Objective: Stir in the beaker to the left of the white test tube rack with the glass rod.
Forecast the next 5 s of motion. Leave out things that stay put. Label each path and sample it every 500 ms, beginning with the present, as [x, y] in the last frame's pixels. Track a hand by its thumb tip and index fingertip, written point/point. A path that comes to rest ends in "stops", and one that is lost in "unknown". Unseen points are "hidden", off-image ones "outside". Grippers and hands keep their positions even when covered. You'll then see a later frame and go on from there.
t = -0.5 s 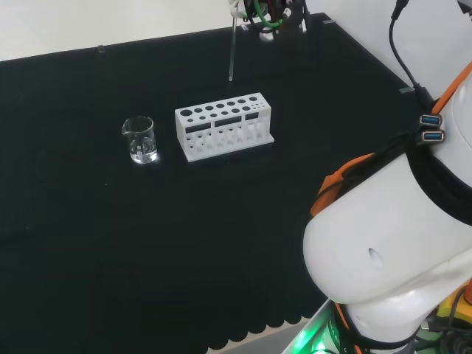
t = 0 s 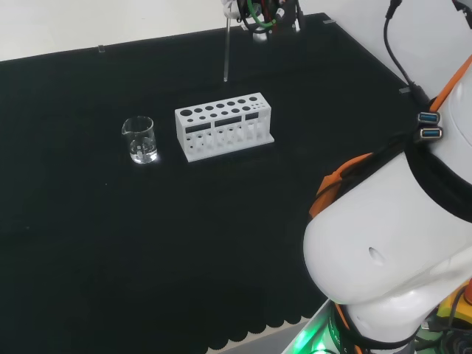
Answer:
glass stirring rod: [227, 42] [192, 44] [157, 45] [140, 48] [137, 55] [139, 63] [141, 75] [141, 83] [141, 90] [141, 97] [138, 102]
robot hand: [228, 13]/[226, 4] [192, 14]/[189, 4] [157, 15]/[153, 4] [139, 17]/[135, 6] [136, 22]/[132, 11] [138, 31]/[134, 20] [140, 43]/[136, 32] [139, 52]/[136, 41] [138, 59]/[135, 49] [139, 67]/[134, 58] [136, 73]/[132, 64]

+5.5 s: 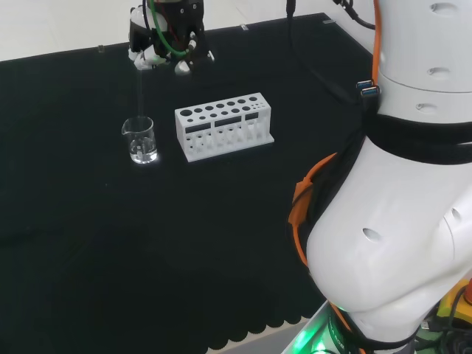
robot hand: [139, 65]/[135, 56] [143, 68]/[139, 59] [130, 70]/[126, 61] [130, 64]/[127, 55] [136, 61]/[132, 52] [144, 67]/[139, 58] [132, 65]/[128, 57] [133, 60]/[130, 51] [143, 59]/[139, 50] [138, 63]/[135, 54] [131, 64]/[127, 55]

